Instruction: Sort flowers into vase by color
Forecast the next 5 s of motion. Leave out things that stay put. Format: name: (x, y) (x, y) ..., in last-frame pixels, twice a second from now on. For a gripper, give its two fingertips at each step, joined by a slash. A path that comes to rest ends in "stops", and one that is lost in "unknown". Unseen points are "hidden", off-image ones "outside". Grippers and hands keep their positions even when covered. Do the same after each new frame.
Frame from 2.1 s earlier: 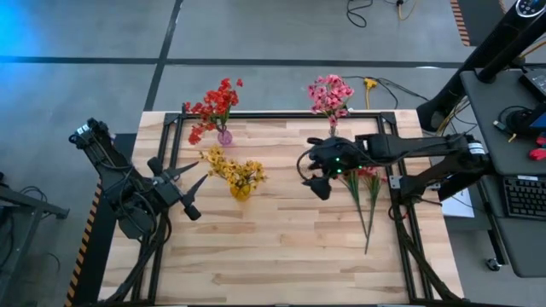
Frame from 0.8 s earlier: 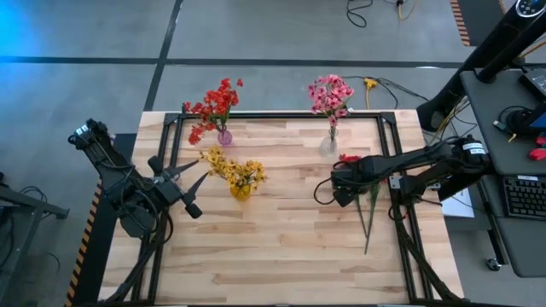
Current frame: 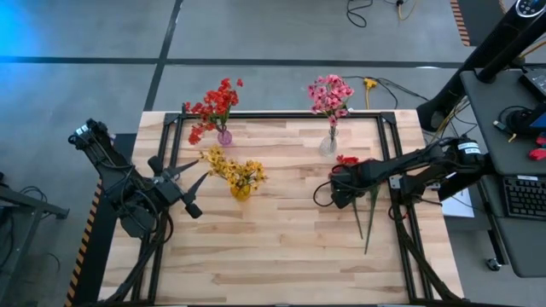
red flower bunch: (352, 185) (348, 185) (337, 180) (316, 169) (316, 169) (311, 174) (279, 184) (269, 186) (266, 184) (259, 175) (234, 152)
robot's left gripper: (200, 162)/(207, 172) (200, 162)/(207, 172) (200, 162)/(207, 172) (215, 184)/(219, 196) (236, 193)/(236, 205) (257, 186)/(260, 202) (265, 182)/(269, 200) (266, 182)/(268, 192) (268, 185)/(268, 186) (259, 177)/(259, 177) (243, 165)/(243, 165)
robot's right gripper: (348, 196)/(355, 191) (351, 194)/(352, 193) (340, 189)/(341, 188) (321, 183)/(321, 183) (311, 182)/(311, 181) (299, 183)/(298, 182) (271, 190)/(270, 189) (265, 191)/(264, 190) (264, 191)/(264, 189) (268, 191)/(264, 179) (268, 186)/(264, 171)

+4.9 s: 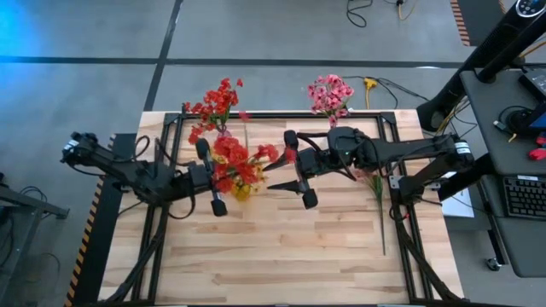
red flower bunch: (241, 159) (203, 125) (183, 113) (181, 117) (189, 116) (201, 109) (215, 103) (217, 103) (212, 106) stops
robot's left gripper: (246, 167)/(246, 167) (216, 140)/(216, 140) (194, 124)/(194, 124) (195, 121)/(195, 121) (202, 119)/(203, 119) (212, 115)/(212, 115) (221, 108)/(221, 108) (218, 118)/(218, 118) stops
robot's right gripper: (268, 187)/(264, 172) (271, 186)/(267, 171) (272, 188)/(268, 173) (272, 186)/(268, 172) (261, 178)/(260, 165) (256, 180)/(255, 167) (259, 184)/(258, 170) stops

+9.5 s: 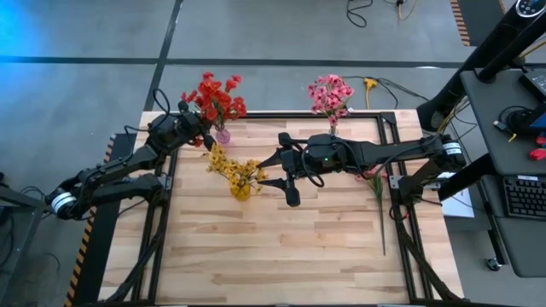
robot's left gripper: (219, 112)/(220, 113) (217, 111)/(218, 111) (217, 111)/(218, 112) (216, 110)/(219, 114) (215, 109)/(220, 115) (212, 111)/(218, 118) (211, 112)/(217, 120) (208, 112)/(217, 122) (207, 116)/(216, 126) (204, 118)/(213, 128) (201, 120)/(211, 130)

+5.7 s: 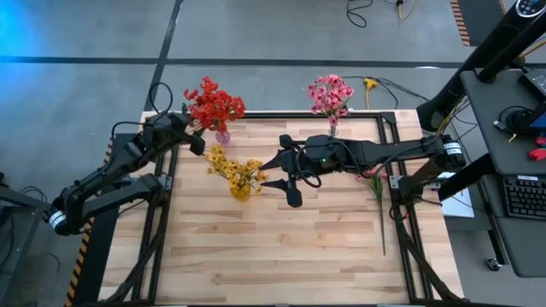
robot's left gripper: (195, 119)/(205, 127) (192, 119)/(202, 127) (184, 118)/(194, 126) (172, 114)/(183, 122) (174, 114)/(183, 123) (180, 107)/(187, 119) (191, 108)/(197, 119) (202, 118)/(205, 131) (205, 121)/(210, 134) stops
robot's right gripper: (262, 184)/(260, 170) (262, 184)/(261, 171) (263, 184)/(262, 172) (282, 187)/(283, 176) (314, 191)/(319, 183) (339, 193)/(347, 186) (352, 202)/(361, 196) (369, 205)/(378, 200) (364, 205)/(376, 198) (367, 195)/(379, 190) (370, 195)/(382, 189)

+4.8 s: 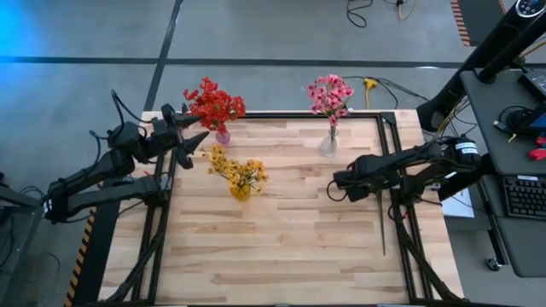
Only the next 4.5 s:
pink flower bunch: (375, 191) (375, 191) (372, 190) (362, 191) (362, 192) (362, 192) (358, 193) (354, 194) (328, 178) (329, 157)
robot's right gripper: (370, 193)/(383, 188) (371, 196)/(383, 190) (370, 196)/(379, 191) (362, 195)/(367, 192) (357, 200)/(368, 195) (361, 202)/(373, 198) (357, 203)/(365, 201) (362, 201)/(362, 201) (327, 194)/(327, 194) (304, 167)/(304, 167)

